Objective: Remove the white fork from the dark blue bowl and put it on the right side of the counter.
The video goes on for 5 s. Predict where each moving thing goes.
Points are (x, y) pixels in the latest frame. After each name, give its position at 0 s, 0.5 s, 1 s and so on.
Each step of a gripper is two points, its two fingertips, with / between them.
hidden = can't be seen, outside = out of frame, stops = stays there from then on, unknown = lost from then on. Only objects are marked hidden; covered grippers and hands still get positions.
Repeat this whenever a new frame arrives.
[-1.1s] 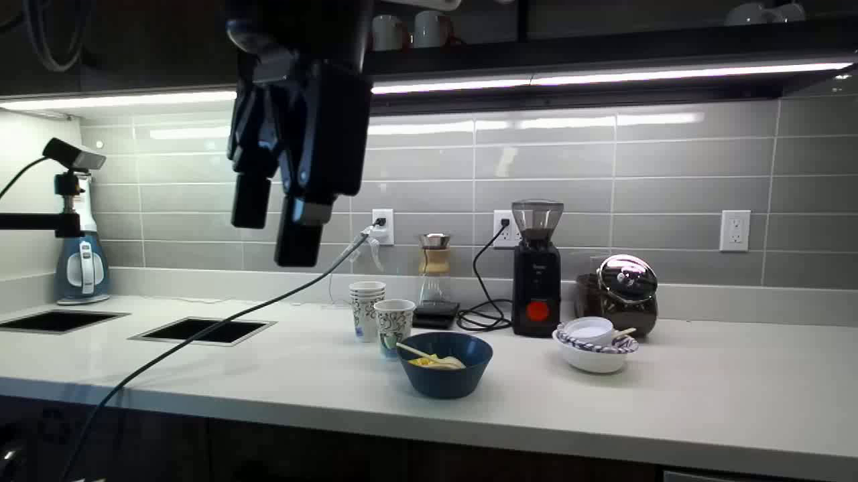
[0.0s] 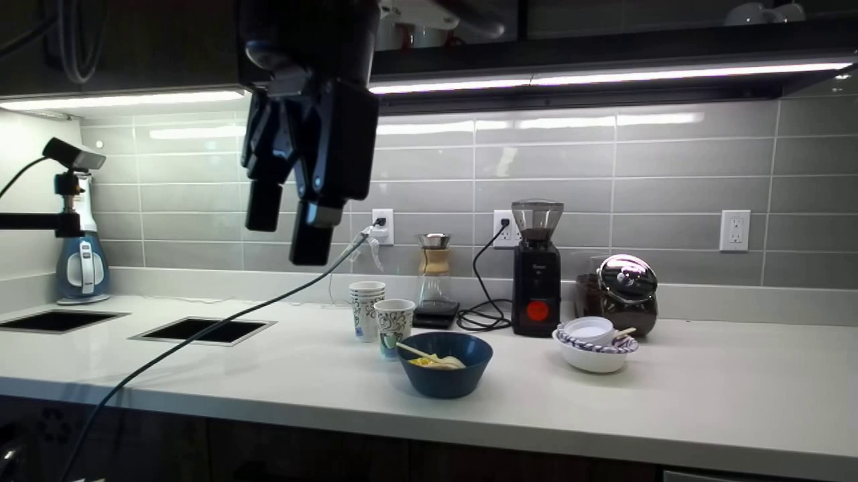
white plastic fork: (433, 357) (433, 357) (433, 357) (433, 357) (433, 357) (433, 357) (432, 357) (448, 351) (482, 336) (516, 324) (546, 341)
gripper: (305, 263)/(263, 233) (353, 293)/(337, 268) (392, 319)/(392, 292) (409, 332)/(413, 308) (419, 355)/(425, 332) (425, 358)/(429, 341) (421, 363)/(424, 351) (420, 360)/(421, 357) (431, 331)/(431, 328) (495, 331)/(493, 329) (534, 352)/(532, 350)

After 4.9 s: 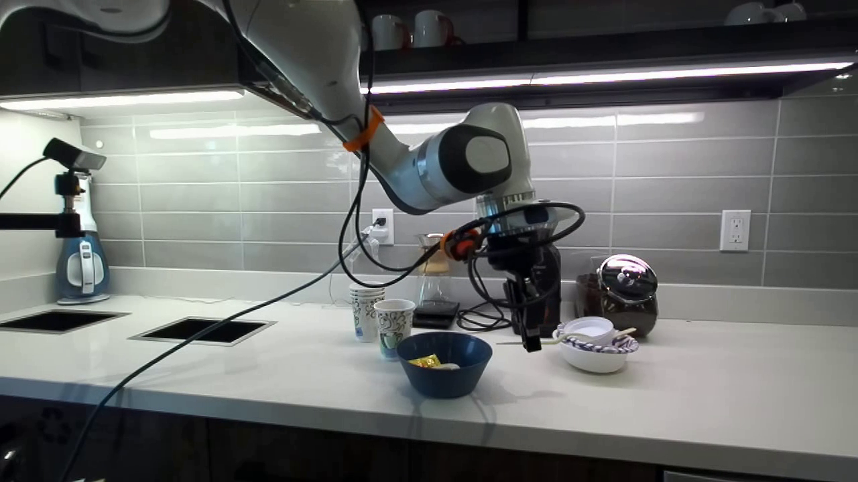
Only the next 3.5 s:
white plastic fork: (546, 340) (548, 349) (536, 354) (522, 358) (524, 374) (524, 390) stops
gripper: (534, 349)/(531, 346) (536, 357)/(534, 355) (540, 377)/(536, 375) (519, 371)/(514, 368) (524, 386)/(518, 383) (532, 381)/(511, 372) (543, 315)/(501, 300) (473, 287)/(440, 272)

